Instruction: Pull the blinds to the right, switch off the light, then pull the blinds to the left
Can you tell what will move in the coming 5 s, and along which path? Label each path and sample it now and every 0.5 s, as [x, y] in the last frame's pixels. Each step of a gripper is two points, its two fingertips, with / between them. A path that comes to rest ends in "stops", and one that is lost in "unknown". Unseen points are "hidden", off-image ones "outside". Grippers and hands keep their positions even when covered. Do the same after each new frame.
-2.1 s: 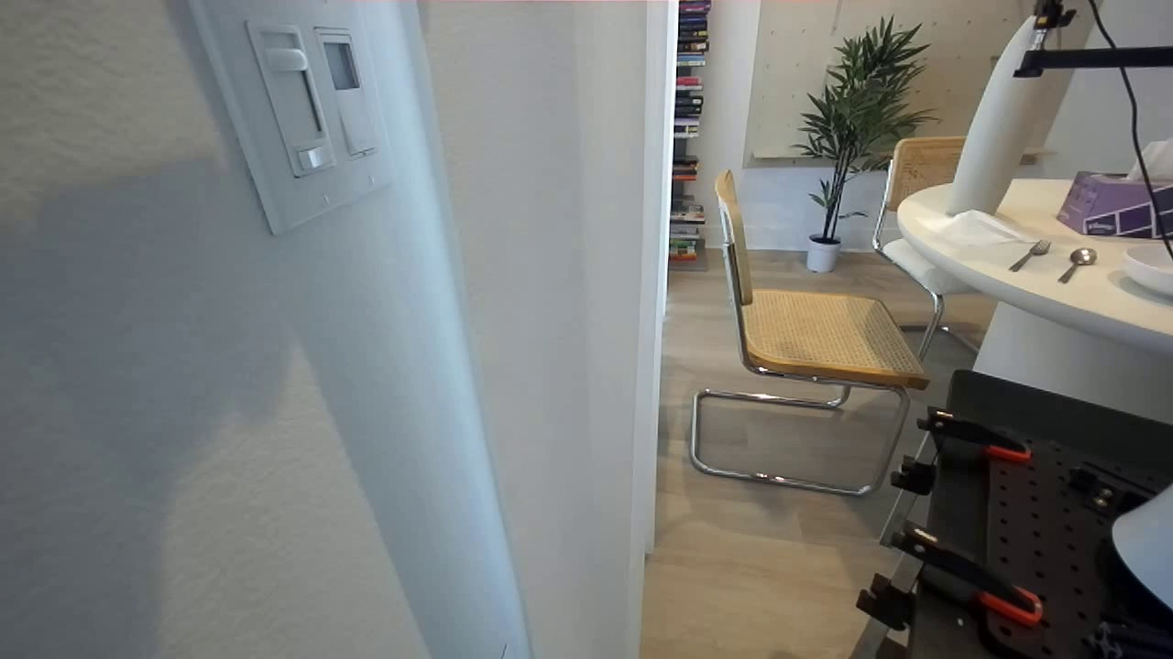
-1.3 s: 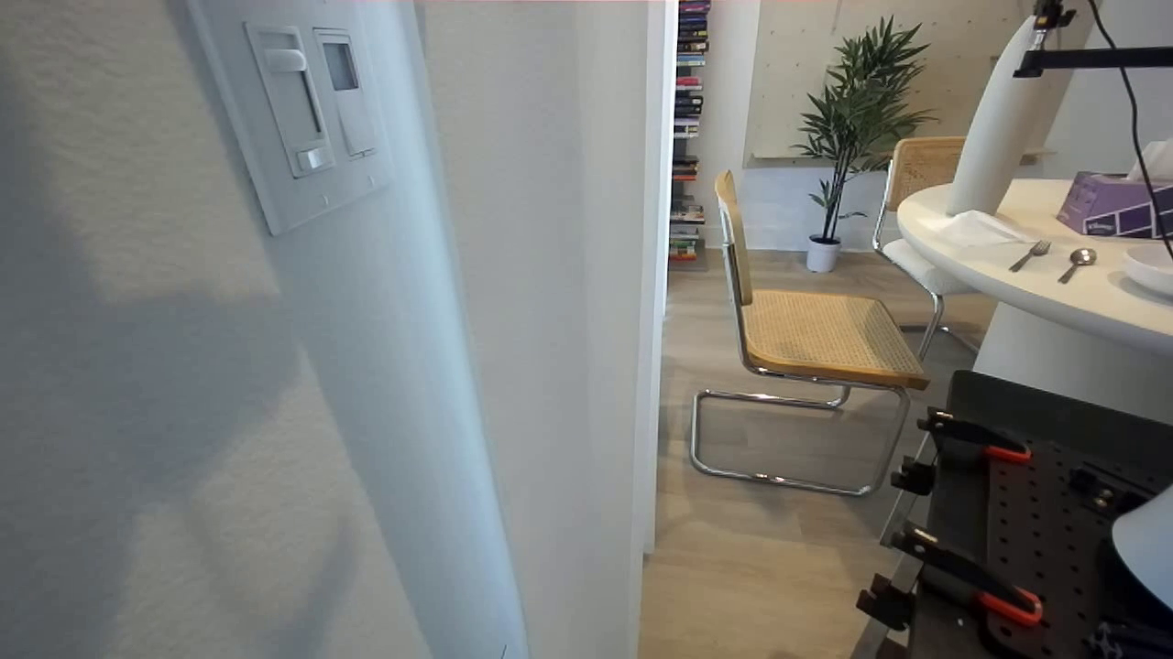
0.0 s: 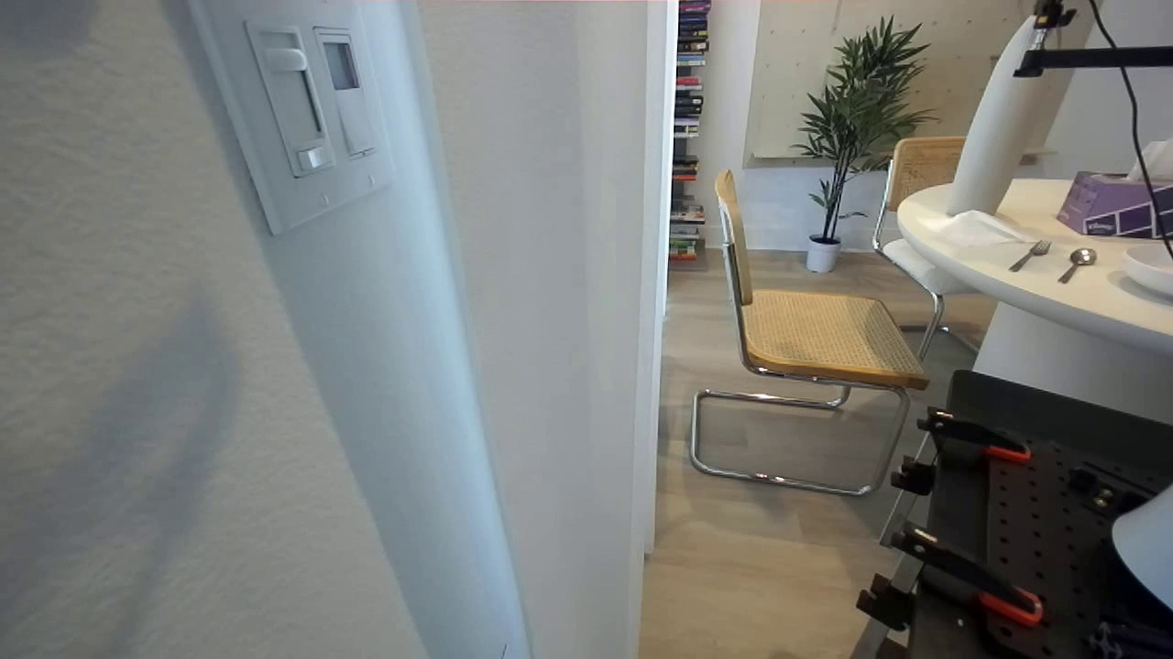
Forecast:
white sheer curtain: [502, 284] [580, 297] [594, 297] [583, 297] [574, 297] [576, 297] [585, 297] [594, 297] [612, 297] [628, 297] [630, 299]

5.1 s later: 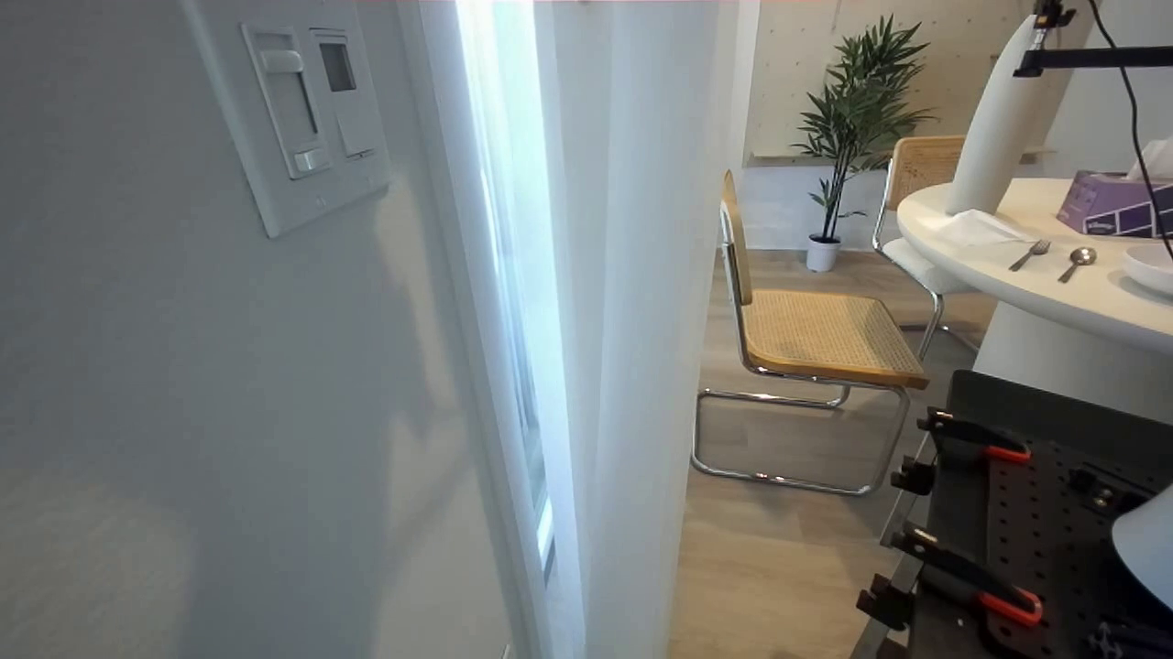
white sheer curtain: [629, 300] [611, 304] [594, 303] [609, 293] [641, 277] [669, 265] [685, 258] [691, 253] [646, 260] [592, 289] [619, 307]

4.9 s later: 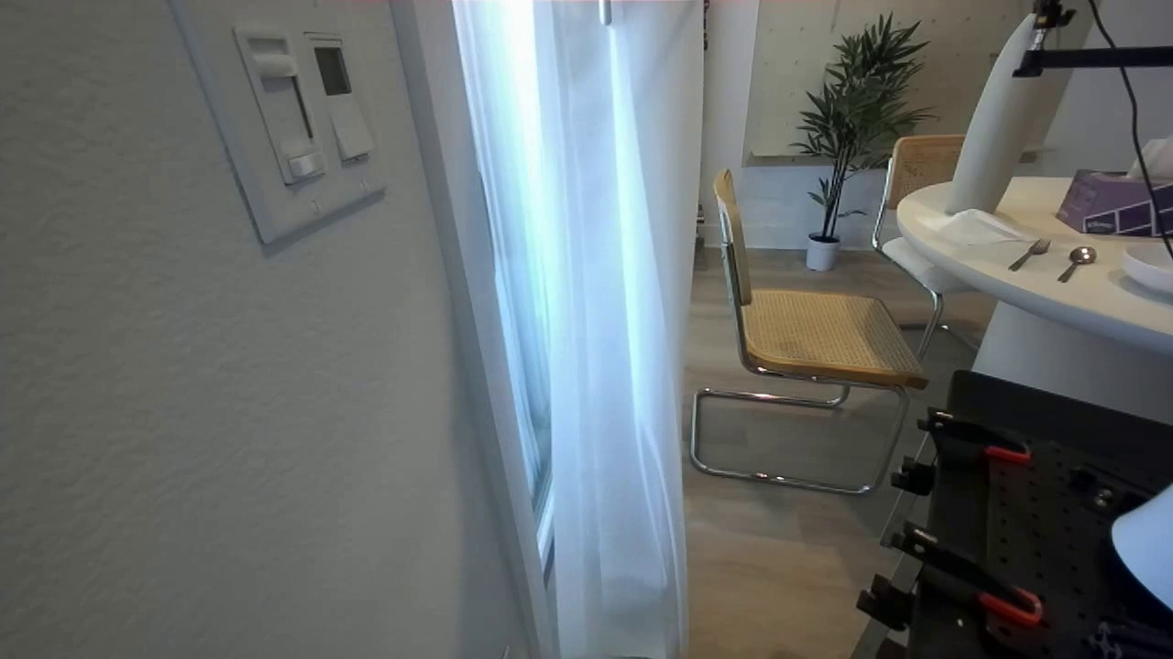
white sheer curtain: [614, 313] [655, 267] [649, 259] [639, 253] [632, 251] [644, 259] [643, 252] [629, 249] [619, 251] [630, 251] [643, 251]

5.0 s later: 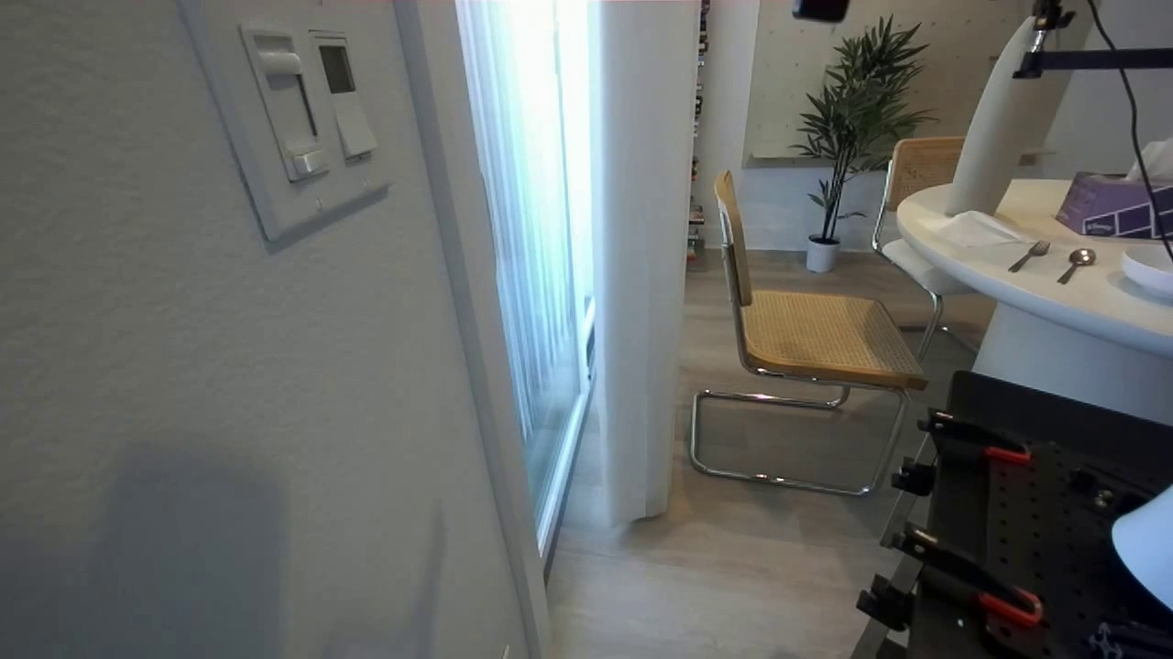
black robot gripper: [808, 16]/[834, 16] [704, 104]/[771, 77] [599, 192]/[707, 137] [541, 204]/[652, 142] [499, 168]/[582, 93] [449, 155]/[516, 74] [420, 178]/[480, 103] [380, 157]/[446, 85] [361, 156]/[424, 90] [349, 167]/[413, 103] [322, 179]/[388, 116]

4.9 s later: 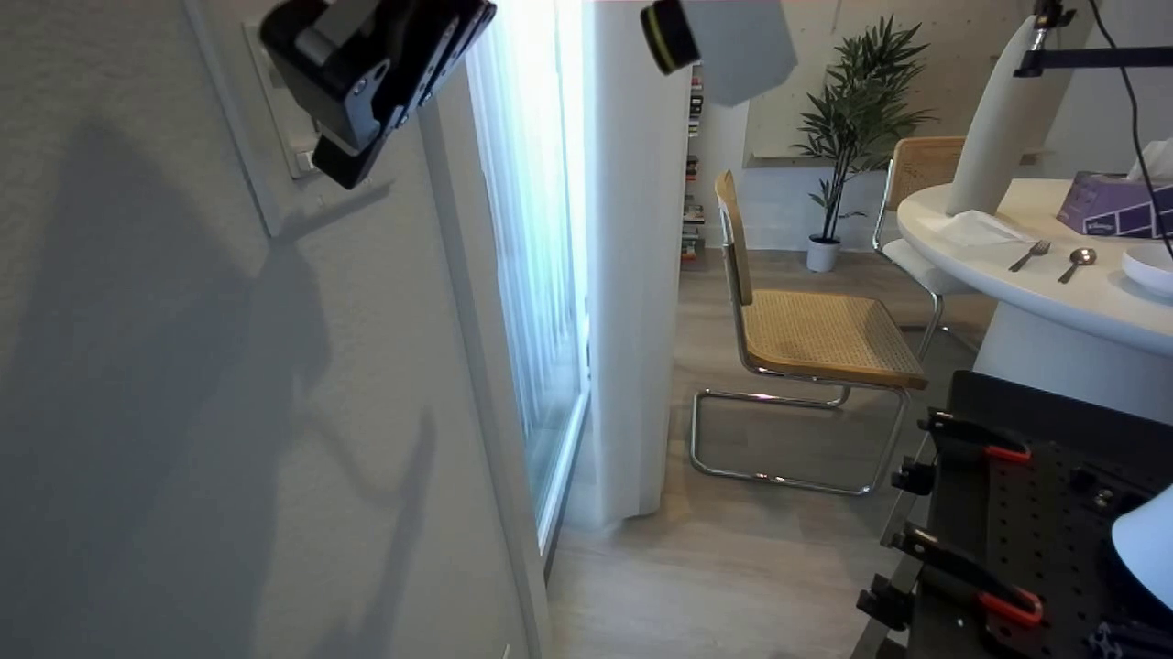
white sheer curtain: [636, 251] [641, 251] [638, 251] [633, 251] [631, 251] [589, 257] [578, 258] stops
black robot gripper: [332, 176]/[398, 112] [297, 188]/[365, 127] [297, 201]/[365, 139] [266, 272]/[339, 218] [232, 328]/[335, 242] [113, 363]/[340, 203] outside outside outside outside [299, 64]/[407, 11]

